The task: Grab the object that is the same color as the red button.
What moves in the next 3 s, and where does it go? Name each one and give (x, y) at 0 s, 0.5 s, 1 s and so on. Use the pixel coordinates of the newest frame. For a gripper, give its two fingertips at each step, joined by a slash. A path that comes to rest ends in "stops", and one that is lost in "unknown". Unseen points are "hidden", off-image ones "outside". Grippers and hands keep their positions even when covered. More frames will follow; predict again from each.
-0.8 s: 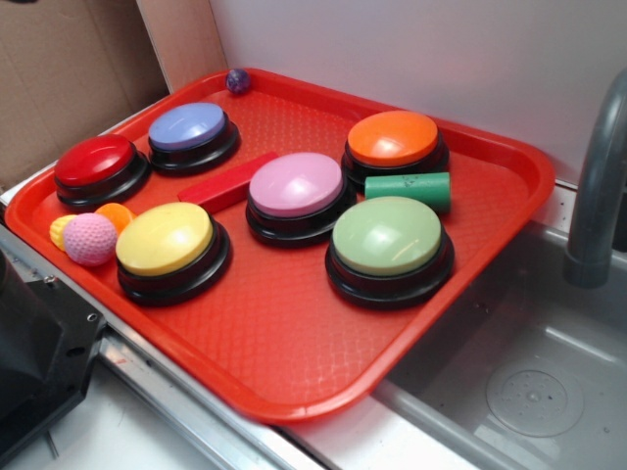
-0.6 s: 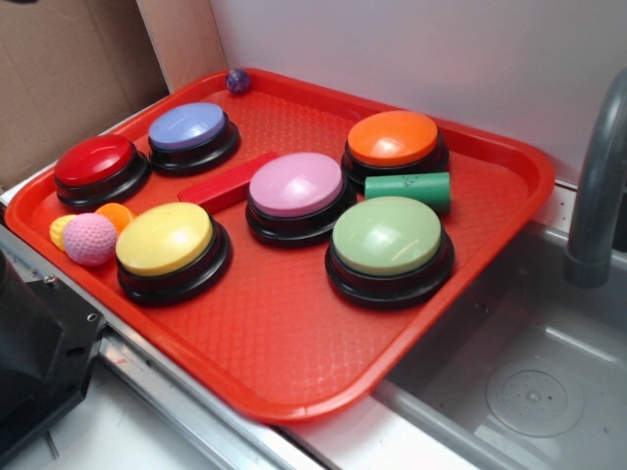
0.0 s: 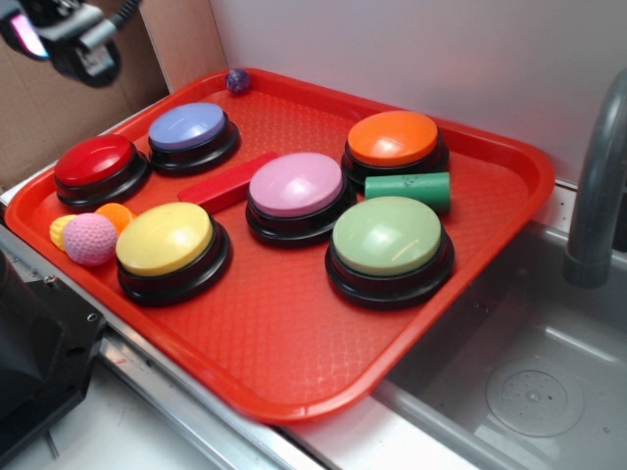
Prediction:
robot's right gripper: (48, 57)/(97, 76) (149, 117)/(197, 138) (195, 158)/(236, 181) (193, 166)/(230, 193) (195, 181)/(227, 206) (197, 190)/(233, 212) (209, 198)/(242, 212)

